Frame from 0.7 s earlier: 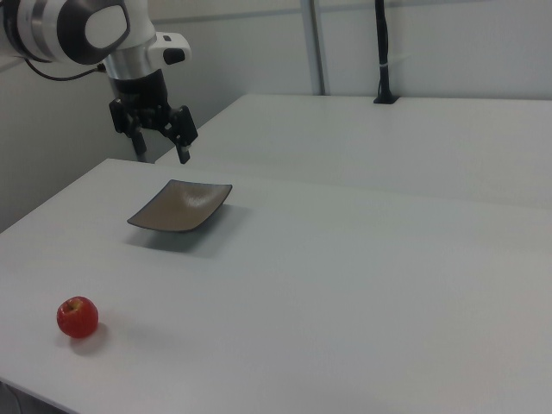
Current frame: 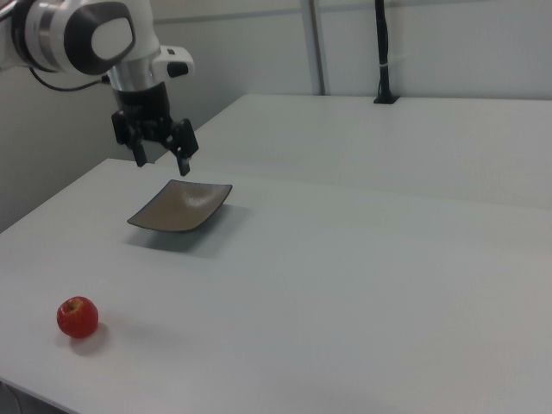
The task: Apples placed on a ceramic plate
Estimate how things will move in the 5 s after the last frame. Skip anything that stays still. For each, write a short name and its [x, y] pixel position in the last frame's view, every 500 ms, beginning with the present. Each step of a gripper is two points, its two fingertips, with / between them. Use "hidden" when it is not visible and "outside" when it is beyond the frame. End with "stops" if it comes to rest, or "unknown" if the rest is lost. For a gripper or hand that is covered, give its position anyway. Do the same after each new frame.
red apple: [78, 317] [78, 317] [78, 317] [78, 317] [78, 317] [78, 317] [79, 312] [83, 293] [101, 224] [135, 202] [169, 180]
gripper: [185, 172]/[146, 165] [113, 215]/[70, 209] [62, 286]/[24, 281] [66, 315]/[31, 311] [80, 310]/[47, 303] [93, 315]/[59, 313] [92, 326]/[66, 324] [91, 309]/[66, 308] [113, 228]/[88, 225] [150, 180]/[126, 176] [182, 184]/[158, 182]

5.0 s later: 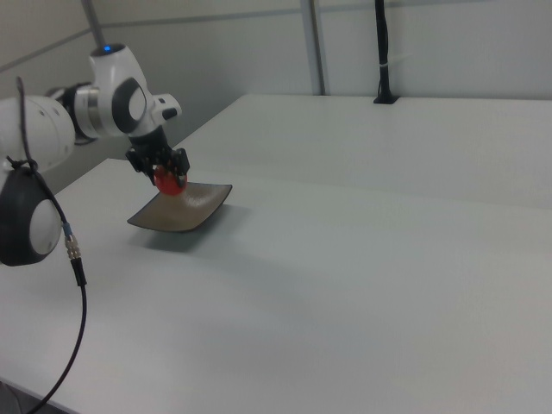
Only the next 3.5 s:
red apple: [170, 179] [175, 190] [181, 201] [183, 204] stops
gripper: [182, 185]/[159, 183] [191, 208]/[169, 207] [197, 211]/[167, 210] [196, 184]/[166, 186] [180, 146]/[147, 145] [158, 160]/[125, 153] [170, 176]/[136, 169] [190, 171]/[153, 164]

